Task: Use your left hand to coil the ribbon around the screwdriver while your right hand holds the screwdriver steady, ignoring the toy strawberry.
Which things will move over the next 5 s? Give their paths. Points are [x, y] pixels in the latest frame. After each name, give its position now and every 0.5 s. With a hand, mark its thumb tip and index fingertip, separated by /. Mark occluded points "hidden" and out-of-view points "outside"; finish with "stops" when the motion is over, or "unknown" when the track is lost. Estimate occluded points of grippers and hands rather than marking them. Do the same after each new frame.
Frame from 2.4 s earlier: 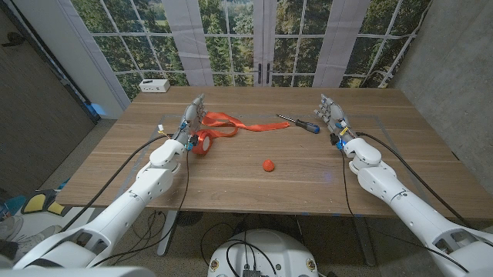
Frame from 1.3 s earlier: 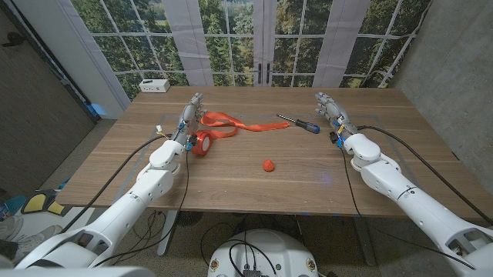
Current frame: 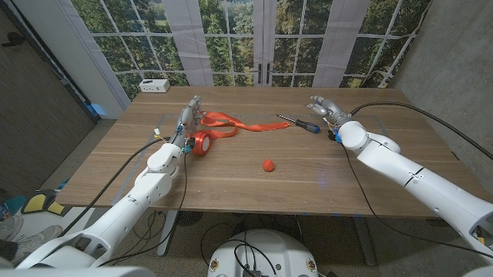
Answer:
blue and black screwdriver: [300, 124] [300, 124] [300, 124] [300, 124] [300, 124] [300, 124] [300, 123] [299, 123] [299, 120] [300, 116] [301, 112]
right robot hand: [308, 106]/[311, 97] [305, 109]/[309, 99] [305, 112]/[307, 105] [306, 116]/[310, 110] [305, 120]/[310, 114] [305, 123]/[310, 116] [305, 125]/[310, 118] [306, 126]/[310, 119] [307, 126]/[310, 118] [307, 124]/[310, 116] [307, 122]/[311, 114]

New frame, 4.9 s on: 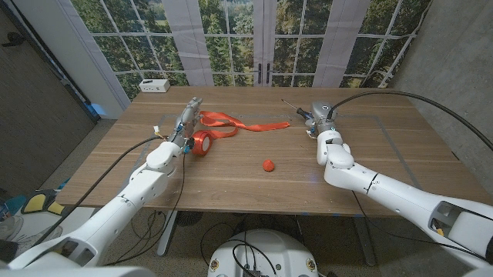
left robot hand: [201, 100]/[196, 99] [201, 105]/[189, 99] [202, 110]/[183, 102] [205, 119]/[185, 109] [207, 128]/[187, 116] [210, 134]/[191, 122] [212, 138]/[195, 125] [208, 140]/[194, 127] [208, 141]/[195, 128] [207, 139]/[195, 127] [205, 131]/[192, 119]

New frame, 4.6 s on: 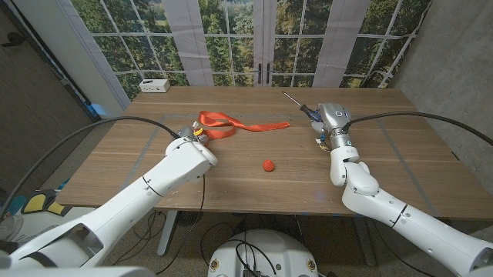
blue and black screwdriver: [304, 109] [300, 108] [295, 106] [285, 106] [277, 108] [269, 111] [261, 111] [253, 110] [246, 109] [242, 104] [246, 99]
red ribbon with spool: [223, 129] [222, 125] [221, 120] [219, 113] [219, 105] [219, 99] [222, 95] [226, 92] [231, 89] [236, 89] [239, 91]
left robot hand: [207, 138]/[195, 126] [204, 129]/[192, 118] [204, 118]/[190, 108] [205, 102]/[191, 91] [207, 88]/[194, 76] [212, 76]/[199, 64] [218, 69]/[206, 57] [226, 65]/[213, 52] [233, 62]/[220, 48] [238, 61]/[225, 47] [240, 65]/[227, 51]
right robot hand: [313, 122]/[316, 111] [309, 122]/[312, 110] [303, 121]/[307, 109] [295, 121]/[299, 108] [288, 123]/[291, 109] [281, 125]/[283, 112] [273, 124]/[276, 111] [266, 122]/[268, 108] [259, 120]/[260, 105] [256, 115]/[256, 101] [258, 110]/[259, 96]

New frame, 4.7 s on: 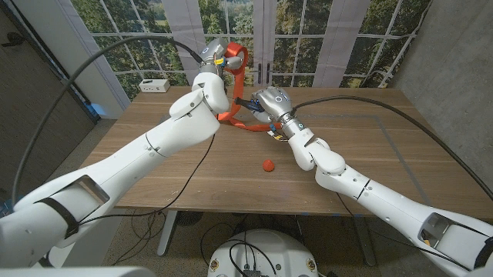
blue and black screwdriver: [241, 102] [249, 96] [258, 90] [265, 83] [269, 78] [271, 74] [272, 70] [268, 69] [259, 71] [246, 81] [240, 90]
red ribbon with spool: [238, 89] [239, 93] [240, 96] [241, 99] [242, 102] [242, 104] [239, 101] [237, 97] [234, 92] [233, 94] [231, 95]
left robot hand: [240, 61]/[227, 47] [240, 68]/[227, 53] [240, 74]/[227, 60] [239, 85]/[226, 71] [236, 102]/[223, 88] [231, 114]/[219, 102] [223, 116]/[212, 105] [215, 111]/[203, 100] [210, 101]/[198, 90] [217, 87]/[206, 74] [217, 77]/[210, 63]
right robot hand: [254, 113]/[254, 99] [261, 107]/[262, 94] [268, 102]/[270, 89] [274, 96]/[277, 83] [279, 92]/[282, 79] [280, 91]/[285, 77] [278, 88]/[284, 75] [273, 88]/[280, 75] [266, 89]/[273, 75] [257, 99]/[260, 84] [252, 105]/[255, 91]

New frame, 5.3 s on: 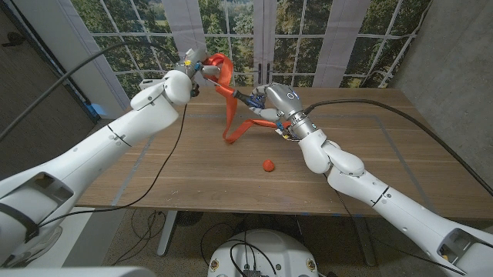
blue and black screwdriver: [236, 95] [230, 102] [228, 109] [233, 109] [238, 109] [251, 98] [265, 85] [277, 77] [288, 68] [297, 60] [302, 55]
red ribbon with spool: [229, 94] [227, 88] [230, 82] [237, 79] [244, 76] [249, 76] [254, 76] [259, 82] [265, 85] stops
left robot hand: [219, 71]/[210, 57] [223, 58]/[213, 45] [232, 49]/[222, 35] [238, 47]/[228, 32] [244, 45]/[234, 29] [246, 50]/[236, 34] [247, 57]/[236, 40] [246, 69]/[234, 52] [247, 83]/[233, 67] [246, 94]/[231, 80] [241, 102]/[227, 90]
right robot hand: [250, 109]/[253, 94] [246, 115]/[248, 99] [242, 120]/[243, 105] [246, 119]/[247, 104] [251, 119]/[251, 104] [261, 109]/[262, 95] [273, 97]/[275, 84] [282, 90]/[286, 77] [292, 83]/[299, 70] [300, 77]/[309, 63] [304, 73]/[313, 59]

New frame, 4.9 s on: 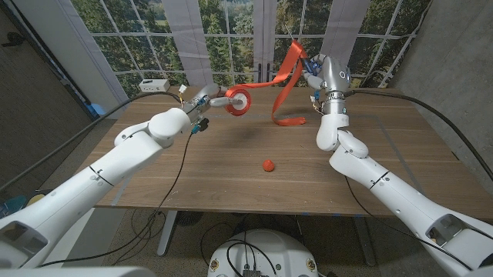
blue and black screwdriver: [302, 55] [301, 51] [289, 49] [275, 57] [268, 65] [259, 76] [251, 84] [243, 92] [241, 97] [245, 99] [255, 94]
red ribbon with spool: [269, 88] [265, 84] [259, 82] [254, 83] [251, 84] [245, 80] [244, 78] [243, 75] [245, 74] [248, 73] [251, 76]
left robot hand: [242, 102]/[228, 89] [232, 104]/[219, 94] [226, 100]/[212, 91] [224, 92]/[210, 83] [224, 78]/[210, 70] [226, 62]/[212, 52] [229, 50]/[216, 39] [233, 39]/[220, 27] [241, 33]/[228, 20] [248, 32]/[234, 17] [246, 37]/[232, 22]
right robot hand: [304, 73]/[313, 59] [303, 69]/[313, 55] [290, 68]/[300, 54] [278, 74]/[285, 60] [272, 82]/[279, 66] [266, 91]/[271, 76] [260, 98]/[264, 82] [253, 105]/[256, 89] [252, 109]/[254, 93] [256, 110]/[258, 94] [265, 105]/[267, 91]

